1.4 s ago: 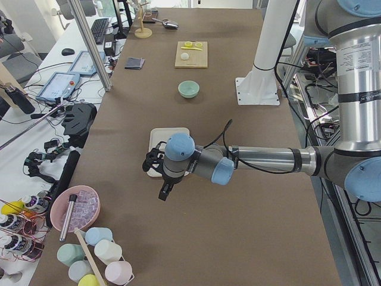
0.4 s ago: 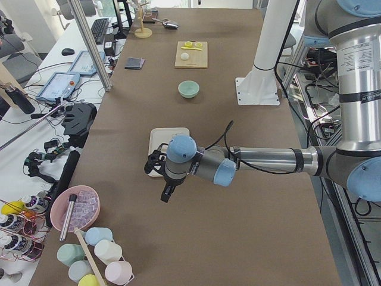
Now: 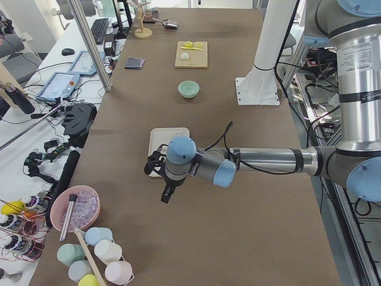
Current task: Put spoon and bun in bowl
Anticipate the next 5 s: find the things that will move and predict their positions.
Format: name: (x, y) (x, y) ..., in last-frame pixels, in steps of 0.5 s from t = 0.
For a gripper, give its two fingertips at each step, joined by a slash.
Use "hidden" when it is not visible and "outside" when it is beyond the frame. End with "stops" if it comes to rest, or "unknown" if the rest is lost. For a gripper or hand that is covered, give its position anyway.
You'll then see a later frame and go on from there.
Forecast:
robot's left gripper: (167, 198)/(176, 179) (168, 200)/(177, 181) (167, 198)/(177, 179) (165, 192)/(174, 173) (160, 167)/(167, 150) (155, 148)/(161, 134) (155, 145)/(160, 132) (155, 145)/(161, 133) (155, 144)/(161, 132) (156, 145)/(161, 133) (156, 150)/(162, 137)
robot's right gripper: (200, 7)/(199, 3) (202, 8)/(200, 5) (201, 8)/(199, 5) (200, 8)/(198, 6) (197, 15)/(195, 12) (191, 34)/(190, 30) (191, 51)/(190, 46) (190, 59)/(189, 54) (187, 60)/(186, 56) (184, 57)/(183, 56) (186, 63)/(186, 62)

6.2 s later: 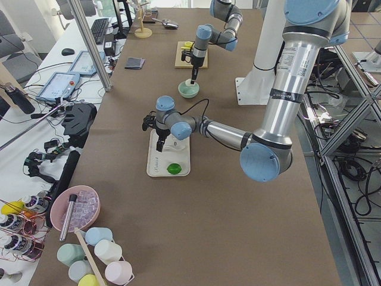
white spoon: (173, 148) (173, 147) (175, 146) (175, 122) (177, 103) (180, 90) hidden hidden hidden (180, 90) (180, 90)
robot's left gripper: (160, 151)/(165, 139) (163, 154)/(167, 143) (168, 149)/(168, 147) (168, 125)/(168, 122) (174, 98)/(174, 95) (178, 90)/(178, 88) (174, 100)/(176, 89) (157, 130)/(163, 117) (144, 168)/(156, 153) (158, 190)/(169, 172) (171, 195)/(180, 175)
robot's right gripper: (193, 85)/(193, 84) (190, 84)/(191, 79) (188, 83)/(190, 76) (190, 68)/(191, 63) (189, 51)/(189, 45) (188, 44)/(187, 38) (187, 40)/(187, 34) (187, 25)/(185, 20) (186, 15)/(184, 10) (187, 11)/(185, 7) (187, 10)/(185, 5)

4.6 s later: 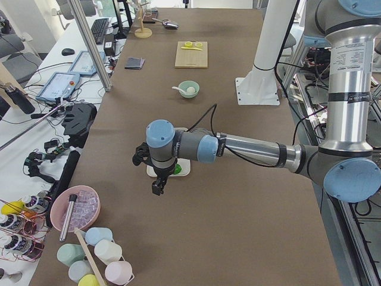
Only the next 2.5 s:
robot's left gripper: (161, 192)/(172, 173) (172, 196)/(181, 176) (174, 197)/(179, 176) (173, 196)/(178, 175) (173, 197)/(179, 176) (172, 190)/(179, 170)

